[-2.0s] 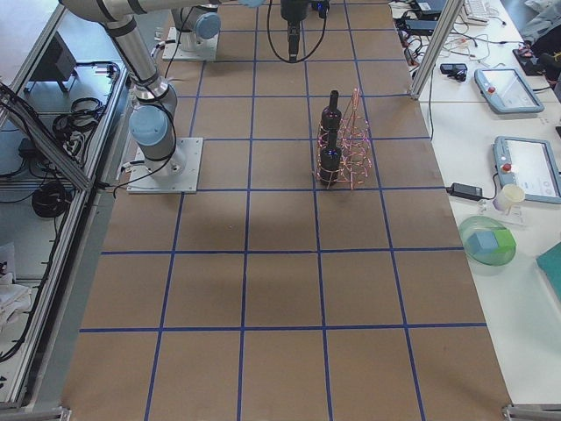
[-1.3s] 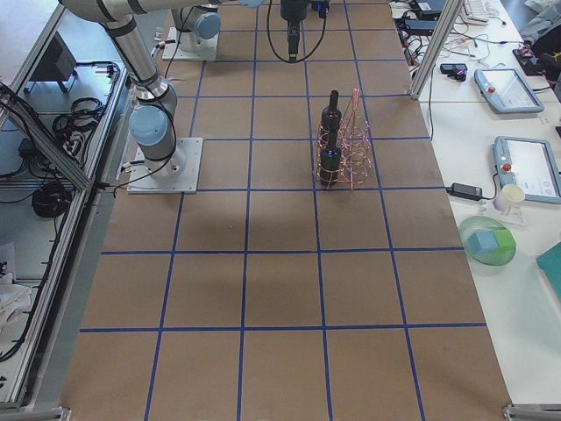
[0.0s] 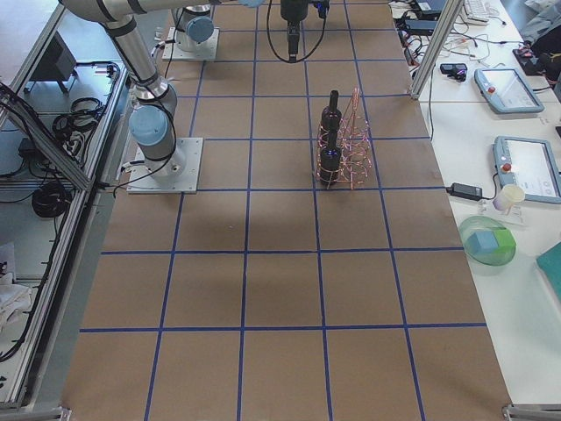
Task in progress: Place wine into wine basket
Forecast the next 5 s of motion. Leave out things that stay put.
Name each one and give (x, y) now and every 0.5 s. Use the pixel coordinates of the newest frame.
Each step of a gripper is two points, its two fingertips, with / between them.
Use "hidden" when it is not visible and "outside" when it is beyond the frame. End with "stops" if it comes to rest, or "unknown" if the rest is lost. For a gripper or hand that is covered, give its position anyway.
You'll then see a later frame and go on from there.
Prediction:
dark wine bottle: hidden hidden hidden (301, 38) (298, 43) (295, 48) (292, 53) (284, 56) stops
robot's left gripper: outside outside outside (306, 10)/(308, 13) (304, 21)/(305, 25) (299, 27)/(300, 31) (298, 29)/(299, 33) (293, 30)/(294, 35) (291, 22)/(293, 31) outside/(297, 6) outside
robot's right gripper: (293, 45)/(293, 62) (293, 45)/(293, 62) (293, 45)/(293, 62) (293, 45)/(292, 63) (293, 45)/(292, 62) (293, 45)/(292, 62) (293, 45)/(292, 62) (292, 45)/(292, 62) (293, 45)/(292, 62) (294, 44)/(293, 61) (301, 35)/(298, 51)

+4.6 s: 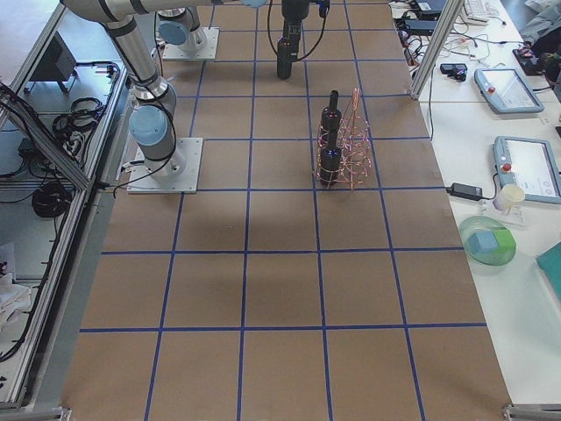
robot's left gripper: outside/(299, 0) outside outside outside outside outside outside outside stops
robot's right gripper: (295, 44)/(294, 61) (302, 32)/(298, 47) (296, 11)/(290, 26) (285, 8)/(278, 21) (285, 11)/(280, 24) (287, 11)/(281, 24) (288, 15)/(282, 28) (290, 26)/(285, 38) (289, 31)/(285, 42) (286, 33)/(283, 42) (285, 36)/(283, 40)

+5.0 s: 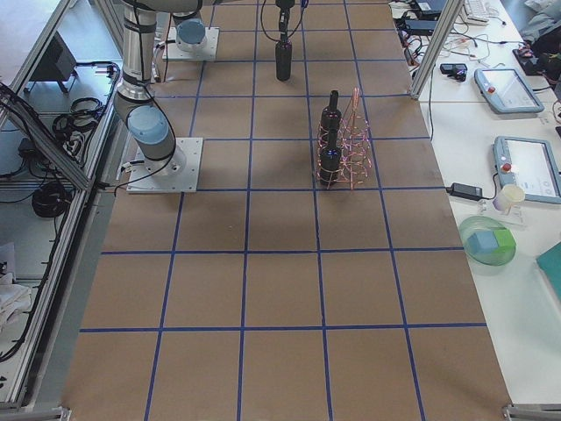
dark wine bottle: (283, 57) (289, 56) (297, 63) (309, 85) (320, 97) (330, 107) (339, 117) (339, 121) (338, 126) (337, 132) (336, 138)
robot's right gripper: (285, 36)/(283, 40) (287, 30)/(286, 35) (300, 37)/(299, 42) (313, 59)/(313, 65) (321, 78)/(322, 83) (342, 87)/(344, 93) (346, 88)/(347, 95) (345, 92)/(346, 99) (343, 98)/(345, 105) (342, 110)/(344, 116) (340, 114)/(342, 121)

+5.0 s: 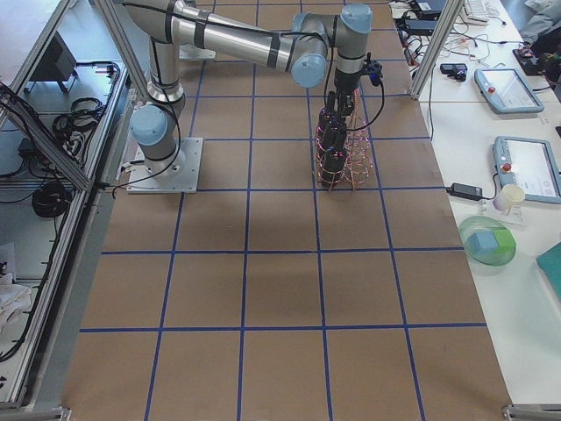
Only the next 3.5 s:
robot's right gripper: (340, 114)/(342, 120) (338, 95)/(343, 112) (321, 67)/(325, 84) (304, 35)/(308, 50) (301, 29)/(304, 44) (299, 31)/(300, 48) (295, 33)/(296, 51) (295, 34)/(296, 51)

